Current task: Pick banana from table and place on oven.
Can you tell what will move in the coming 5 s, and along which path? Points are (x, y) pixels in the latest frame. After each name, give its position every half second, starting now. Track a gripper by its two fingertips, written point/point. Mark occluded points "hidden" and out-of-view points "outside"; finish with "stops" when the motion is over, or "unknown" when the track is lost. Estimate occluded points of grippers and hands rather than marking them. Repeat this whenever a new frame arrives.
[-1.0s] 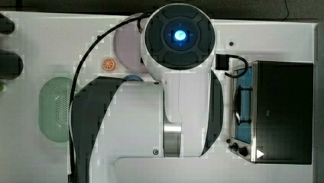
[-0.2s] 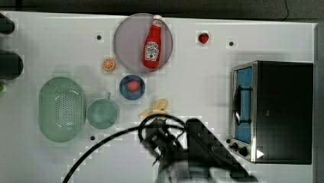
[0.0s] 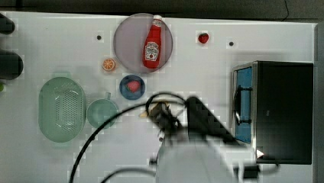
peeled yellow banana: (158, 110) (158, 110) (158, 110) hidden hidden hidden hidden hidden (205, 117) (255, 117) (299, 114)
gripper: (192, 141)/(167, 112) (178, 125)/(161, 107) (173, 117)/(157, 101) (169, 120)/(154, 106) (162, 120)/(154, 112) (161, 116)/(156, 111) (161, 112)/(154, 106) (174, 121)/(164, 111) (212, 131)/(202, 120) (273, 123)/(265, 115) (309, 129)/(299, 123)

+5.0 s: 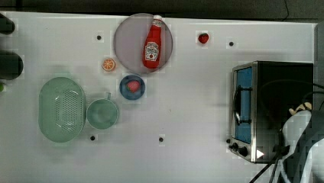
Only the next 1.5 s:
gripper: (311, 129)/(301, 122) (314, 128)/(293, 117) (314, 120)/(284, 108) (281, 121)/(251, 100)

